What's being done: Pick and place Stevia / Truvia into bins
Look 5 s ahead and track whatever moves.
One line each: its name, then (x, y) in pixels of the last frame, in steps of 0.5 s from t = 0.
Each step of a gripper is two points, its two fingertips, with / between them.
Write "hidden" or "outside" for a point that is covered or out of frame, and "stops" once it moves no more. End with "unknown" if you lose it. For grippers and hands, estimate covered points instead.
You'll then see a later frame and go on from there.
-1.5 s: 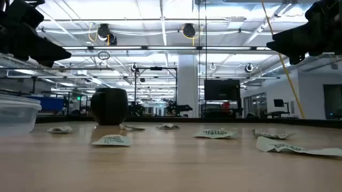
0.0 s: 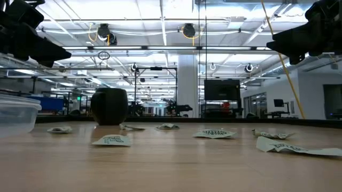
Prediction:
pale green sweetener packet: (273, 135) (273, 135) (273, 135) (273, 135) (273, 135) (273, 135) (273, 135) (271, 135) (272, 135) (276, 127) (289, 100)
robot's left gripper: (70, 54)/(65, 51) (78, 49)/(75, 44) (79, 28)/(76, 22) (79, 28)/(76, 22) (79, 25)/(75, 18) stops
robot's right gripper: (274, 42)/(269, 49) (273, 37)/(269, 48) outside/(277, 11) (267, 49)/(255, 46) (311, 114)/(283, 98) (295, 136)/(273, 122) (299, 151)/(276, 137) (284, 151)/(275, 144) (283, 147)/(283, 147) (277, 125)/(277, 125) (292, 85)/(292, 85)

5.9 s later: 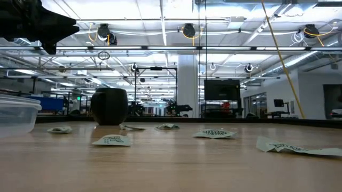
pale green sweetener packet: (131, 127) (131, 127) (131, 127) (131, 127) (131, 127) (131, 127) (131, 127) (131, 127) (131, 127) (131, 127) (127, 118)
robot's left gripper: (79, 28)/(76, 21) (79, 27)/(76, 20) (79, 26)/(76, 20) (80, 19)/(76, 11) (100, 33)/(99, 27) (139, 74)/(139, 74) (137, 115)/(138, 119) (136, 119)/(138, 125) (136, 127)/(135, 135) (135, 134)/(135, 137) (138, 122)/(138, 122)
robot's right gripper: outside outside outside outside outside (271, 3)/(262, 10) (271, 3)/(263, 10) (272, 4)/(264, 11) (273, 7)/(264, 14) (274, 13)/(266, 20) (274, 15)/(265, 21)

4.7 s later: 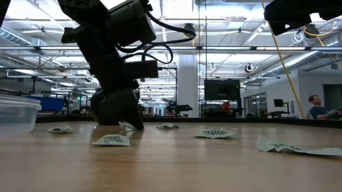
pale green sweetener packet: (130, 126) (121, 102) (55, 73) hidden hidden hidden hidden hidden hidden hidden hidden
robot's left gripper: (138, 133)/(138, 134) (134, 101)/(134, 101) (79, 41)/(79, 41) outside outside (70, 66)/(68, 62) outside outside stops
robot's right gripper: (274, 16)/(265, 22) (274, 15)/(265, 21) (273, 12)/(264, 18) (272, 7)/(263, 14) (272, 8)/(263, 14) outside/(262, 4) (238, 63)/(227, 62) (240, 139)/(218, 120) (236, 145)/(221, 132) (232, 145)/(226, 140) (229, 139)/(228, 139)

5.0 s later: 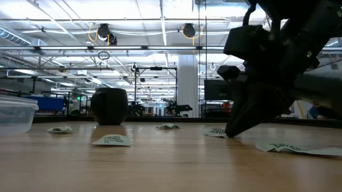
pale green sweetener packet: (220, 132) (240, 89) (311, 59) hidden hidden hidden hidden hidden hidden hidden hidden
robot's left gripper: outside outside outside outside outside outside (150, 25)/(151, 18) (155, 92)/(158, 91) (167, 114)/(170, 117) (165, 117)/(169, 125) (164, 122)/(168, 131)
robot's right gripper: (229, 139)/(228, 139) (255, 82)/(255, 82) outside outside outside outside outside outside outside stops

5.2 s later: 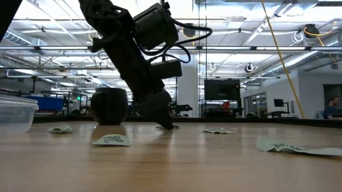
pale green sweetener packet: (168, 126) (167, 127) (154, 97) (101, 62) hidden hidden hidden hidden hidden hidden hidden
robot's left gripper: (165, 124)/(169, 133) (166, 131)/(167, 133) (164, 118)/(165, 118) (118, 40)/(118, 38) outside outside outside (75, 56)/(77, 51) (142, 4)/outside outside outside
robot's right gripper: outside outside outside outside outside outside outside outside (211, 97)/(206, 95) (226, 138)/(220, 131) (224, 146)/(221, 142)

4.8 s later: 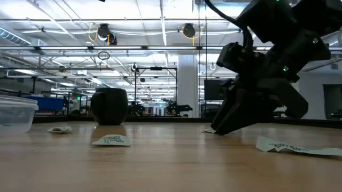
pale green sweetener packet: (217, 131) (215, 131) (215, 126) (229, 100) hidden hidden hidden hidden hidden hidden hidden
robot's left gripper: outside outside outside outside outside outside outside outside (134, 46)/(137, 33) (92, 106)/(93, 103) (79, 117)/(80, 117)
robot's right gripper: (222, 144)/(218, 138) (229, 149)/(227, 147) (225, 137)/(225, 137) (231, 86)/(231, 86) (324, 29)/(324, 29) outside outside outside outside outside outside

